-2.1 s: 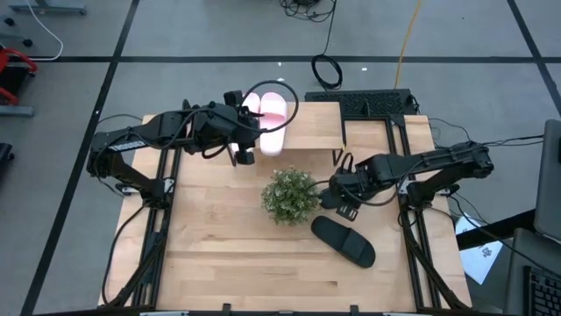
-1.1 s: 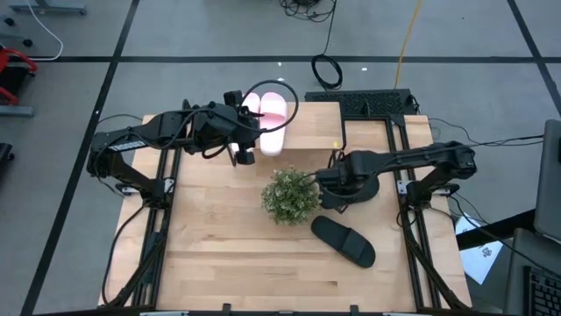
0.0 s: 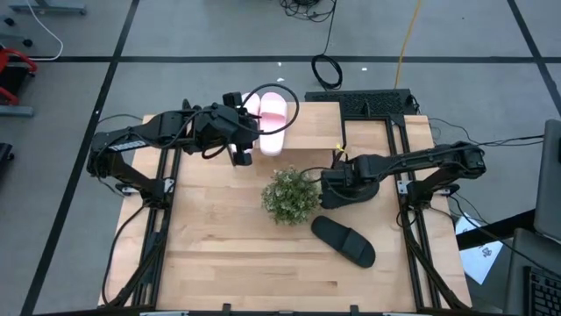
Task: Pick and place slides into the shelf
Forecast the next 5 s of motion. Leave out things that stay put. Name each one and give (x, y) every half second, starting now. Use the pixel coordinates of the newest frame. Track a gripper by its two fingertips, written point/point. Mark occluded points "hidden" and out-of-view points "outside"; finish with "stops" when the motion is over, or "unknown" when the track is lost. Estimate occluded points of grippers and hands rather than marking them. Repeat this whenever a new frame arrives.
robot's left gripper: (261, 117)/(263, 130) (260, 116)/(262, 129) (258, 111)/(260, 123) (258, 111)/(261, 123) (258, 111)/(261, 123) (258, 111)/(260, 123) (258, 111)/(260, 123) (258, 110)/(260, 122) stops
robot's right gripper: (342, 194)/(347, 191) (345, 195)/(350, 193) (348, 197)/(353, 194) (353, 197)/(358, 195) (353, 193)/(358, 191) (353, 194)/(358, 191) (353, 194)/(358, 192) (353, 194)/(356, 192) (352, 190)/(356, 188) (370, 183)/(373, 183) (370, 184)/(373, 182)

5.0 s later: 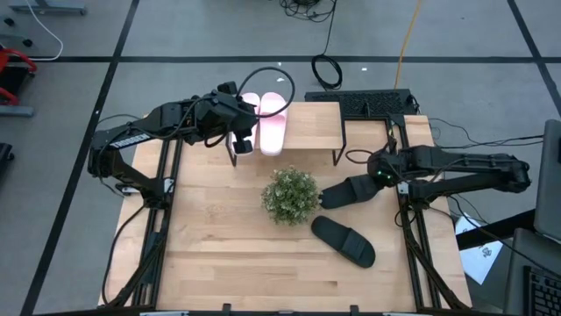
black slide sandal: (351, 190) (351, 190) (351, 190) (349, 191) (346, 192) (345, 192) (342, 193) (346, 188) (354, 179) (373, 170) (374, 162)
robot's left gripper: (256, 106)/(259, 118) (256, 106)/(259, 118) (256, 106)/(259, 118) (256, 106)/(259, 118) (256, 106)/(259, 118) (256, 106)/(259, 118) (256, 106)/(259, 118) (256, 106)/(259, 118) (256, 106)/(259, 118) (257, 105)/(260, 117) (273, 110)/(274, 123)
robot's right gripper: (370, 184)/(373, 182) (367, 194)/(375, 190) (365, 187)/(373, 182) (363, 190)/(370, 187) (356, 191)/(362, 188) (353, 189)/(358, 187) (351, 193)/(355, 191) (354, 189)/(354, 189) (367, 177)/(368, 177) (379, 171)/(379, 171) (379, 163)/(379, 162)

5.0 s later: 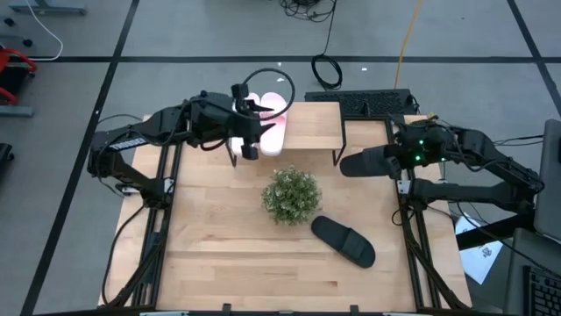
black slide sandal: (374, 162) (368, 160) (361, 158) (347, 153) (343, 151) (329, 150) (323, 147) (303, 128) (289, 98) (292, 98) (299, 100)
robot's left gripper: (273, 110)/(274, 123) (298, 127)/(296, 139) (328, 136)/(325, 145) (333, 140)/(331, 148) (331, 139)/(328, 147) (332, 134)/(330, 143) (324, 132)/(324, 133) (305, 110)/(305, 110) (273, 74)/(273, 74) (274, 77)/(274, 77) (286, 80)/(286, 80)
robot's right gripper: (379, 163)/(379, 162) (381, 167)/(381, 167) (375, 157)/(375, 157) (360, 152)/(360, 152) (352, 150)/(352, 150) (341, 149)/(341, 149) (338, 145)/(338, 145) (349, 131)/(349, 131) (336, 117)/(336, 116) (325, 102)/(326, 101) (315, 104)/(322, 93)

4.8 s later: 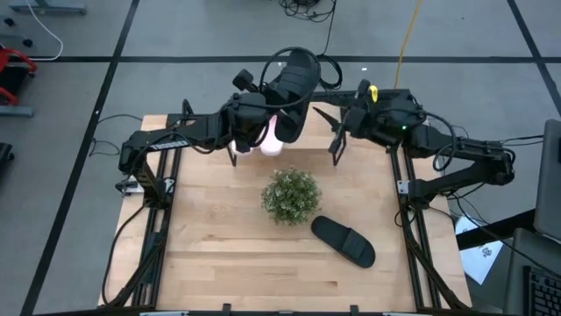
black slide sandal: (296, 97) (303, 103) (306, 103) (307, 103) (308, 101) (309, 99) (311, 98) (322, 89) (326, 90) (324, 94) (319, 100)
robot's left gripper: (281, 77)/(281, 77) (292, 83)/(292, 83) (294, 82)/(294, 82) (297, 83)/(297, 83) (298, 83)/(298, 83) (300, 88)/(300, 88) (304, 94)/(304, 94) (303, 90)/(305, 93) (302, 94)/(307, 104) (250, 72)/(258, 81) (233, 77)/(243, 86)
robot's right gripper: (314, 107)/(317, 100) (315, 104)/(323, 92) (308, 110)/(315, 98) (307, 107)/(315, 96) (312, 99)/(320, 91) (321, 93)/(326, 88) (326, 89)/(326, 89) (330, 86)/(330, 85) (338, 78)/(338, 78) (338, 81)/(338, 81) (327, 89)/(327, 89)

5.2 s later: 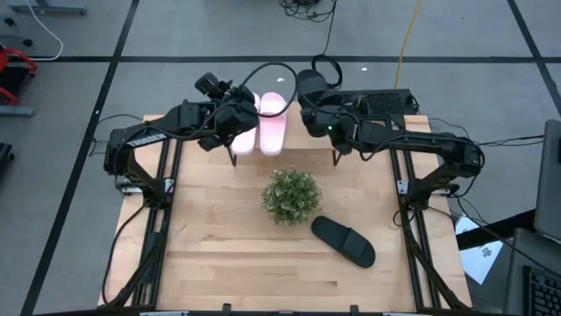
black slide sandal: (316, 104) (323, 113) (326, 122) stops
robot's right gripper: (325, 90)/(325, 90) (334, 102)/(334, 102) (334, 109)/(334, 109) (337, 110)/(337, 110) (336, 111)/(336, 111) (338, 114)/(338, 114) (338, 115)/(339, 115) (337, 116)/(339, 115) stops

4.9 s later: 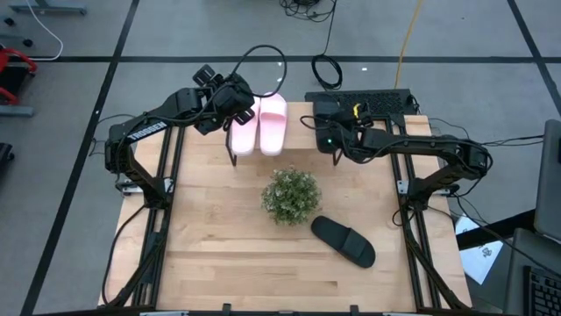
robot's left gripper: (228, 78)/(237, 88) (229, 79)/(238, 89) (229, 79)/(238, 88) (231, 77)/(240, 87) (232, 78)/(240, 87) (232, 78)/(240, 87) (231, 78)/(240, 87) (232, 78)/(240, 87) (266, 122)/(268, 135) (286, 179)/(282, 193) (301, 217)/(295, 230)
robot's right gripper: (335, 117)/(340, 115) (335, 118)/(342, 115) (339, 116)/(346, 113) (335, 119)/(342, 115) (340, 115)/(347, 112) (339, 117)/(346, 113) (336, 119)/(343, 115) (341, 117)/(348, 113) (337, 136)/(340, 132) (354, 112)/(356, 106) (387, 115)/(385, 107)

